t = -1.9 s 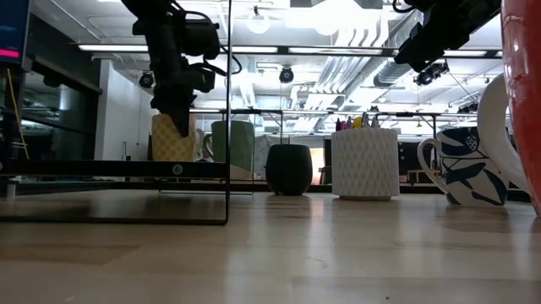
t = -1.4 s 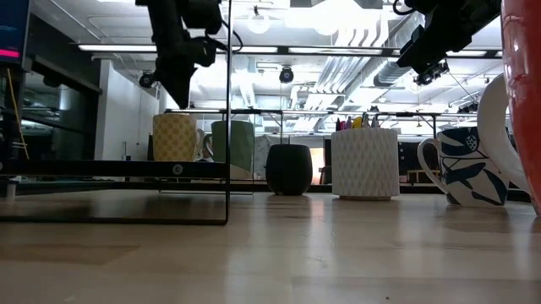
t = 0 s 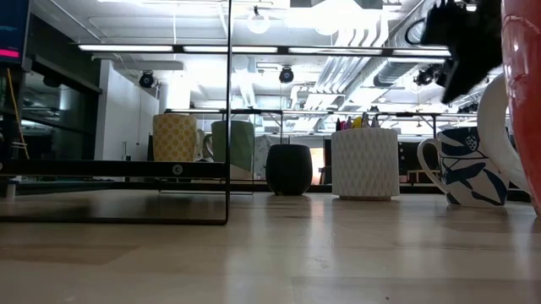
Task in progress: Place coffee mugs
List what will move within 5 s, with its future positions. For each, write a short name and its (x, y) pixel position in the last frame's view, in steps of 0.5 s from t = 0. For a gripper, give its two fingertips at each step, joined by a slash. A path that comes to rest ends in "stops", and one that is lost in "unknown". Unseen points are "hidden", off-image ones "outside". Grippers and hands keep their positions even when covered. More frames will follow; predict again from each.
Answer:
white mug with blue leaf pattern: (470, 166) (470, 167) (470, 167) (460, 159) (415, 116) (370, 73) (308, 51) (266, 77) (247, 97) (241, 116) (238, 128)
robot's left gripper: outside outside outside outside (54, 21)/(50, 17) (40, 80)/(36, 76) (39, 91)/(32, 87) outside outside stops
robot's right gripper: (446, 102)/(446, 102) (458, 102)/(454, 109) (468, 137)/(465, 142) (461, 166)/(461, 167) (434, 163)/(434, 163) (357, 52)/(357, 52) (297, 38)/(297, 39) (252, 73)/(252, 73) (226, 96)/(226, 96) (231, 117)/(231, 117) (230, 129)/(230, 129)

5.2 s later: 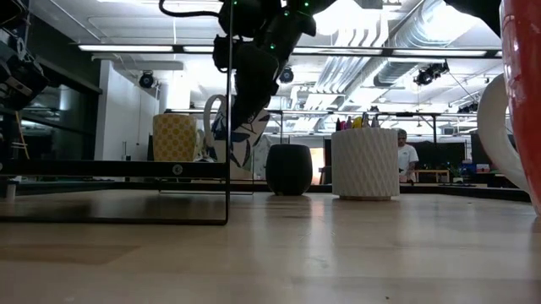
white mug with blue leaf pattern: (237, 130) (228, 133) (224, 135) stops
robot's right gripper: (231, 130)/(231, 130) (221, 124)/(221, 125) (213, 106)/(214, 108) (235, 49)/(235, 52) (295, 96)/(294, 98) (290, 126)/(291, 126) (283, 125)/(285, 126) (281, 134)/(283, 135) (279, 141)/(281, 142) (278, 155)/(281, 156) (278, 162)/(281, 162)

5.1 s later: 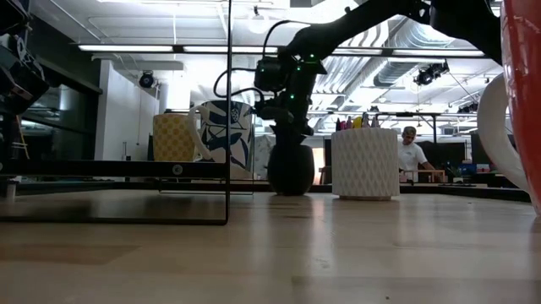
rounded black mug: (291, 170) (293, 144) (283, 103) (258, 72) (228, 57) (205, 49) (210, 73) (216, 89) (223, 114) (221, 116) (219, 117)
robot's right gripper: (278, 162)/(280, 163) (283, 156)/(283, 156) (276, 90)/(276, 90) (223, 41)/(223, 41) outside (199, 32)/(199, 32) (205, 52)/(205, 52) (211, 68)/(211, 68) (220, 99)/(220, 99) (220, 106)/(220, 106) (218, 106)/(218, 109)

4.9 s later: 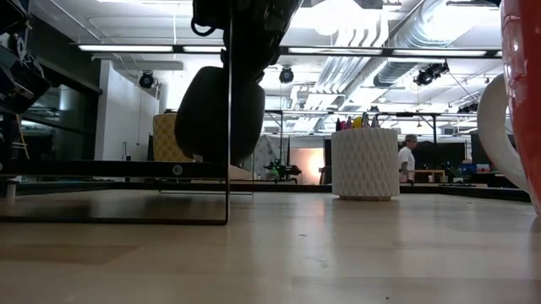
rounded black mug: (220, 117) (215, 117) (211, 118) (208, 119) stops
robot's left gripper: outside outside outside outside (1, 72)/outside (1, 71)/outside (2, 71)/outside (2, 71)/outside (2, 71)/outside outside outside
robot's right gripper: (219, 107)/(218, 109) (216, 105)/(215, 108) (209, 76)/(209, 80) (195, 29)/(194, 35) (196, 59)/(194, 65) (197, 68)/(196, 72) (205, 78)/(205, 82) (217, 75)/(216, 79) (346, 87)/(341, 91) (390, 79)/(386, 83) (423, 115)/(420, 118)

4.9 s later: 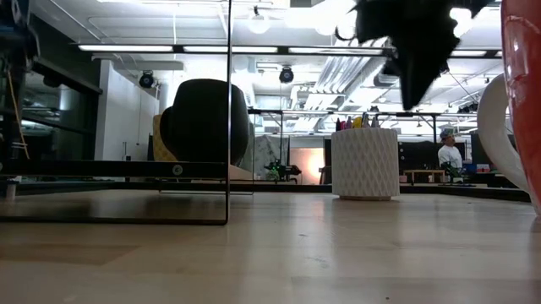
robot's right gripper: (413, 107)/(409, 110) (421, 119)/(417, 122) (404, 117)/(400, 119) stops

